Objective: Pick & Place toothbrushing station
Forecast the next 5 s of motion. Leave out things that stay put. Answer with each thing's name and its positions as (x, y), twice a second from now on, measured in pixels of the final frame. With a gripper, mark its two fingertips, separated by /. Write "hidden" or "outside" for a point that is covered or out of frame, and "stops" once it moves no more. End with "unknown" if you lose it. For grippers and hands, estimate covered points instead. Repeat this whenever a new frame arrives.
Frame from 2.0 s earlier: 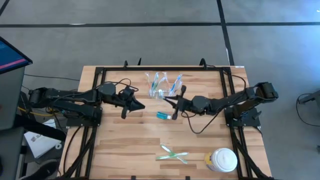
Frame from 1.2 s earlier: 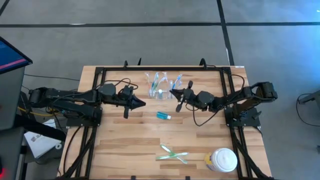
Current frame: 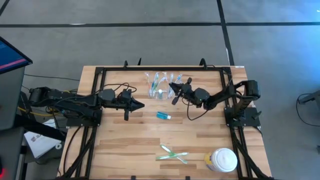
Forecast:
robot's right gripper: (169, 83)/(170, 83) (170, 83)/(170, 83) (169, 84)/(169, 84) (168, 85)/(168, 85) (167, 87)/(168, 87) (167, 88)/(167, 87) (167, 89)/(168, 87) (167, 89)/(170, 85) (167, 93)/(169, 89) (167, 102)/(168, 98) (167, 107)/(168, 103)

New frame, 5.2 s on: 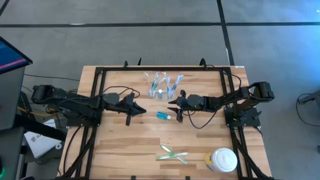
robot's left gripper: (146, 111)/(146, 111) (151, 114)/(151, 115) (156, 117)/(155, 119) (159, 115)/(159, 122) (158, 112)/(158, 120) (159, 110)/(159, 118) (160, 112)/(159, 119) (163, 113)/(162, 120) (160, 113)/(160, 118) stops

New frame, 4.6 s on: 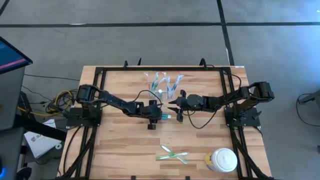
small blue mouthwash bottle: (163, 116) (163, 116) (164, 114) (164, 113) (164, 111) (163, 108) stops
robot's left gripper: (160, 114)/(160, 118) (160, 113)/(160, 118) (161, 111)/(161, 116) (161, 110)/(161, 115) (160, 104)/(161, 109) (160, 105)/(161, 110) (160, 105)/(161, 110) (160, 105)/(161, 109) (160, 105)/(161, 110) (160, 104)/(161, 111) (157, 99)/(158, 109)

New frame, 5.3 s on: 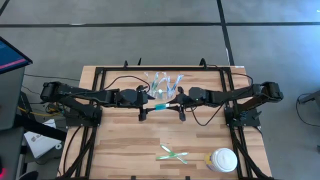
small blue mouthwash bottle: (162, 107) (165, 100) (169, 93) (170, 89) (168, 90) (166, 90) (166, 90) (166, 89) (166, 89) (166, 91) (166, 92)
robot's left gripper: (155, 99)/(156, 108) (155, 100)/(156, 108) (155, 102)/(156, 110) (155, 103)/(156, 111) (157, 105)/(158, 112) stops
robot's right gripper: (166, 107)/(166, 104) (169, 100)/(169, 98) (173, 95)/(173, 92) (173, 91)/(174, 88) (170, 90)/(170, 87) (167, 90)/(167, 87) stops

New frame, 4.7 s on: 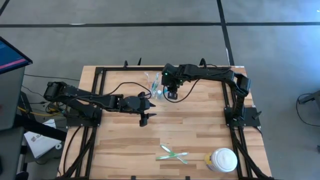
robot's left gripper: (156, 106)/(156, 114) (156, 106)/(156, 114) (156, 107)/(156, 114) (155, 106)/(156, 114) (155, 106)/(156, 114) (154, 107)/(155, 114) (154, 107)/(155, 114) (153, 107)/(154, 115) (155, 106)/(156, 113) (156, 118)/(155, 126) (160, 131)/(159, 138)
robot's right gripper: (168, 89)/(168, 87) (167, 89)/(167, 86) (166, 89)/(167, 86) (166, 89)/(167, 86) (166, 92)/(166, 88) (165, 102)/(165, 99) (167, 112)/(166, 110) (168, 115)/(168, 115) (178, 123)/(178, 123) (177, 129)/(177, 129) (175, 126)/(175, 126)

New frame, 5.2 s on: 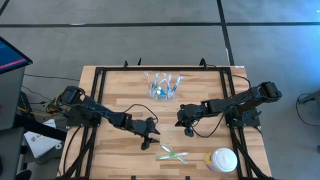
green and white toothbrush: (173, 156) (173, 156) (173, 156) (173, 156) (173, 156) (172, 154) (171, 152) (165, 139) (159, 124) (157, 116) (155, 111)
robot's left gripper: (160, 135)/(159, 142) (166, 148)/(164, 156) (165, 151)/(164, 159) (161, 155)/(160, 163) (159, 154)/(159, 159) (159, 156)/(159, 156) (158, 155)/(158, 155) (151, 142)/(151, 143) (146, 131)/(146, 131) (145, 124)/(145, 124) (143, 119)/(143, 119)
robot's right gripper: (175, 126)/(175, 126) (176, 123)/(176, 123) (175, 121)/(175, 121) (175, 121)/(175, 121) (175, 121)/(175, 121) (175, 121)/(175, 121) (175, 121)/(175, 121) (173, 121)/(173, 120) (171, 120)/(171, 120) (165, 116)/(165, 116) (163, 114)/(163, 114)

